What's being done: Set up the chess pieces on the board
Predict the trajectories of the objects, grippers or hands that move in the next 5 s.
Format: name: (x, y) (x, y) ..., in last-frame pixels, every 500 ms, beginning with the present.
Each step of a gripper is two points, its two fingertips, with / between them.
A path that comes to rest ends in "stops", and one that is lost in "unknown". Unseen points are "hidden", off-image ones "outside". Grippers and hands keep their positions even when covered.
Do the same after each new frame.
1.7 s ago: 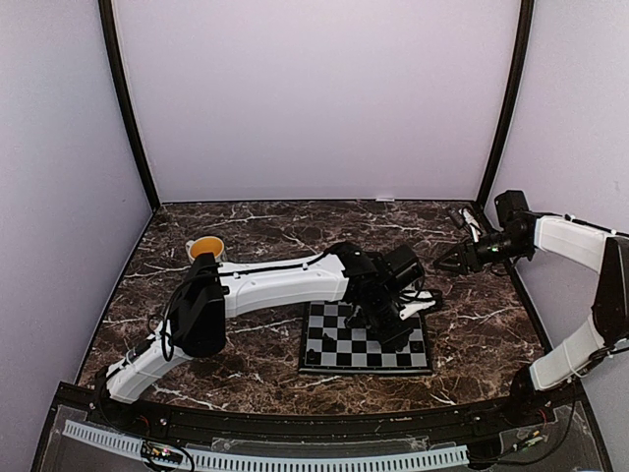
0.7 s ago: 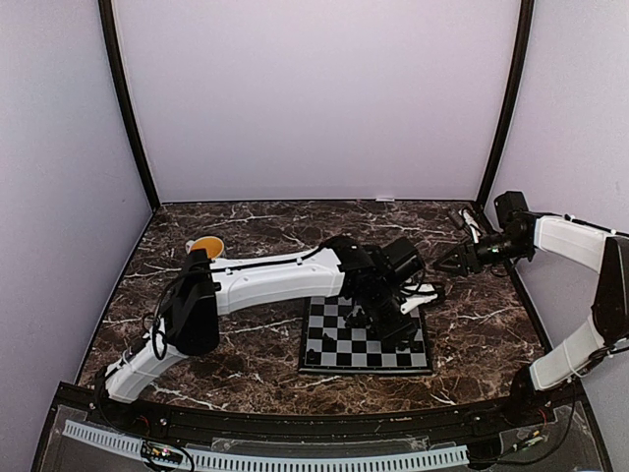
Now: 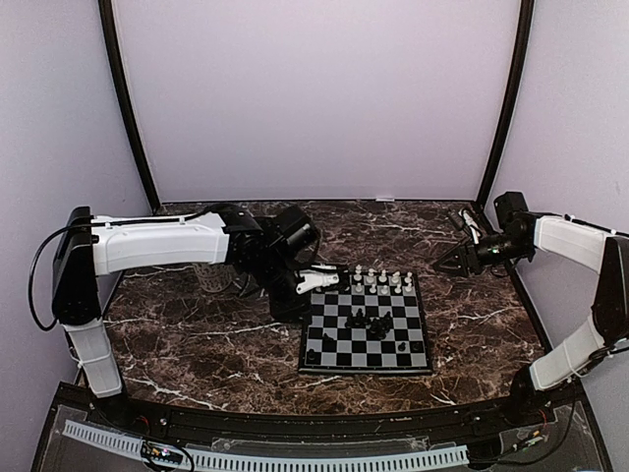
black pawn: (326, 338) (326, 338) (326, 338) (326, 338) (332, 321) (345, 280) (350, 278) (353, 273) stops
left gripper: (305, 324)/(312, 318) (315, 334)/(324, 328) (320, 338)/(328, 332) (323, 340)/(331, 335) (330, 322)/(334, 318) (344, 281)/(347, 277) (349, 279)/(351, 275) (352, 274)/(354, 270) stops
right gripper: (432, 264)/(433, 267) (432, 264)/(433, 267) (432, 265)/(433, 269) (432, 265)/(433, 269) (427, 263)/(428, 266) (398, 250)/(398, 257) (359, 242)/(360, 257) (354, 261)/(359, 276) (354, 259)/(360, 275) (353, 257)/(358, 271) (349, 266)/(353, 273)

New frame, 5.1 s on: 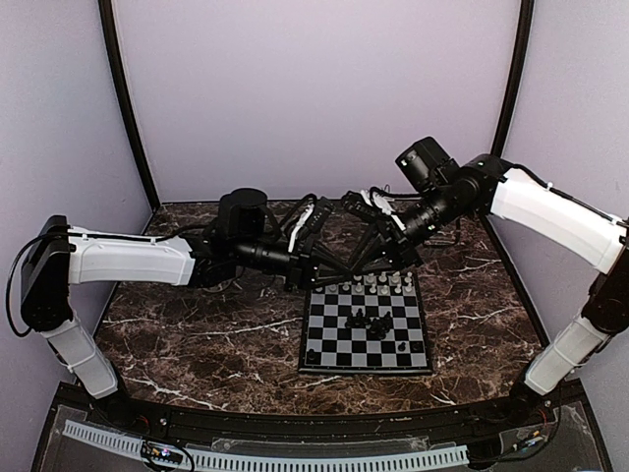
black pawn: (353, 273) (358, 273) (371, 309) (383, 340) (387, 346) stops
left gripper: (352, 274)/(354, 270) (347, 280)/(348, 267) (324, 236)/(325, 228) (305, 213)/(306, 210) (301, 219)/(302, 216) stops
right gripper: (349, 267)/(352, 273) (356, 269)/(358, 274) (369, 305)/(372, 309) (381, 337)/(385, 340) (385, 343)/(389, 346) (383, 343)/(387, 346) (382, 343)/(388, 347) (378, 333)/(384, 338) (375, 329)/(382, 334) stops

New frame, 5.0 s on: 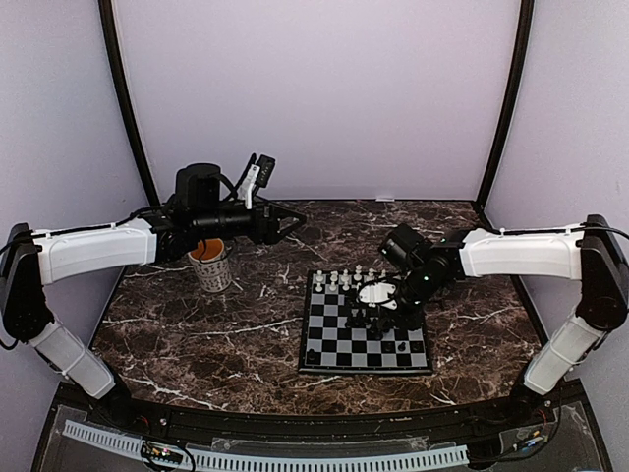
black bishop: (378, 333) (374, 337) (373, 345) (374, 353) (374, 355) (375, 351) (386, 355) stops
right gripper: (376, 330)/(380, 333) (372, 333)/(376, 336) (371, 340)/(375, 343) (372, 348)/(376, 351) (372, 350)/(376, 353) (374, 347)/(378, 350) (385, 351)/(389, 354) (386, 354)/(390, 357) (384, 347)/(391, 351) (385, 319)/(392, 322) (384, 319)/(390, 322)

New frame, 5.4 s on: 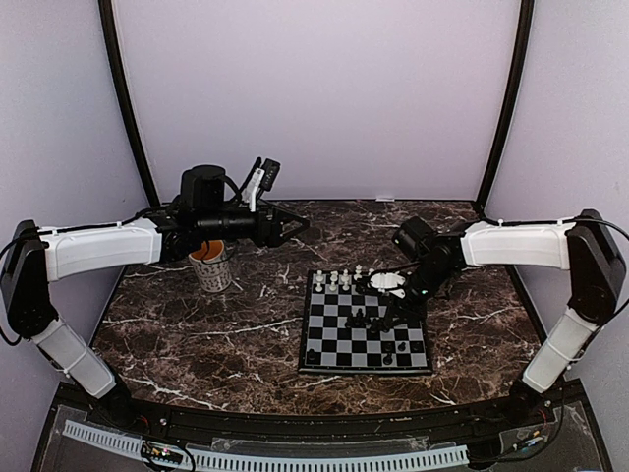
black rook: (385, 326) (386, 325) (386, 323) (404, 336) (417, 355) (420, 360) stops
right gripper: (383, 324)/(388, 326) (384, 321)/(388, 324) (384, 319)/(388, 322) (402, 332)/(406, 335) (415, 352)/(419, 355) (416, 354)/(421, 358) (413, 351)/(420, 355) (399, 318)/(406, 322) (389, 312)/(395, 316) (386, 313)/(391, 316) (381, 317)/(385, 320)

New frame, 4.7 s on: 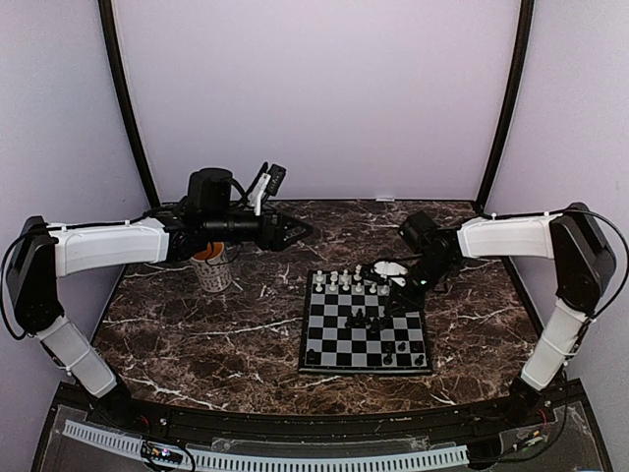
black pawn: (388, 317) (381, 324) (373, 331) (374, 345) stops
right gripper: (385, 313)/(389, 316) (378, 320)/(382, 323) (370, 327)/(374, 330) (371, 341)/(375, 344) (370, 342)/(376, 345) (370, 341)/(376, 345) (371, 310)/(378, 314) (371, 319)/(378, 323) (371, 323)/(377, 327) (370, 324)/(375, 327) (366, 334)/(370, 337)

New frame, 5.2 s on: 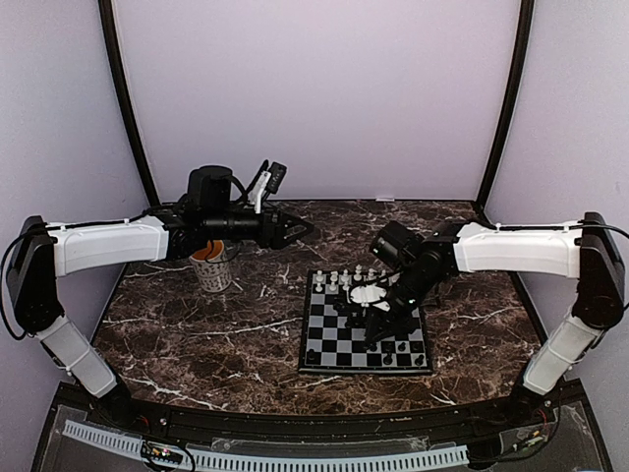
tall black chess piece: (367, 344) (374, 357) stops
tall black chess piece: hidden hidden hidden hidden hidden (368, 321) (368, 321) (367, 320) (367, 313) (367, 317) (363, 340)
right gripper: (365, 340)/(369, 343) (371, 352)/(375, 355) (371, 352)/(376, 355) (371, 349)/(377, 352) (371, 343)/(378, 347) (368, 314)/(375, 317) (365, 316)/(372, 319) (366, 316)/(369, 319) (365, 309)/(369, 312) (365, 312)/(369, 315) (361, 335)/(365, 338)

